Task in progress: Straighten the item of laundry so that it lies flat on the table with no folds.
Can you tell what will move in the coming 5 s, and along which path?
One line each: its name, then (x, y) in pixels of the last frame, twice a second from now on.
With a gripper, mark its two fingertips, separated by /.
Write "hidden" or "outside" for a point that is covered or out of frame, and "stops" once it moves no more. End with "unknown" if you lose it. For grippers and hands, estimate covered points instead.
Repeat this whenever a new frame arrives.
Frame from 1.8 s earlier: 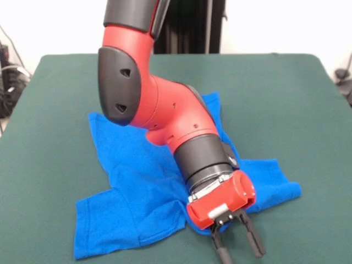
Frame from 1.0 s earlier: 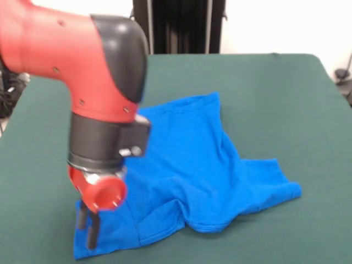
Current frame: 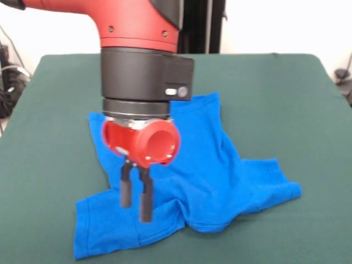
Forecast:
robot gripper: (125, 206)/(145, 221) (175, 205)/(198, 219) (236, 195)/(264, 210) (262, 189)/(287, 206) (244, 156)/(260, 174) (257, 121)/(272, 137) (276, 160)/(292, 178) (279, 160)/(294, 179) (281, 158)/(295, 178) (287, 150)/(299, 170) (301, 133)/(313, 152)

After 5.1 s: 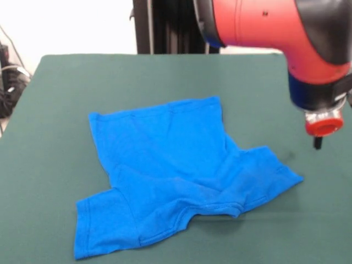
robot gripper: (305, 129)/(317, 148) (308, 136)/(319, 162) (284, 179)/(298, 207) (282, 198)/(299, 226) (305, 180)/(324, 207) (313, 156)/(333, 183) (300, 143)/(320, 171) (287, 151)/(306, 179) (274, 161)/(293, 188) (271, 179)/(291, 205) (273, 192)/(294, 218)

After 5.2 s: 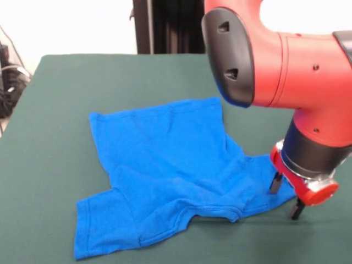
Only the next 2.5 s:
blue T-shirt: (177, 173) (186, 178) (188, 179) (192, 182) (199, 186) (225, 203)
robot gripper: (273, 193)/(294, 218) (287, 207)/(293, 218) (288, 208)/(295, 219) (292, 212)/(298, 223) (299, 217)/(305, 228) (334, 244)/(341, 256)

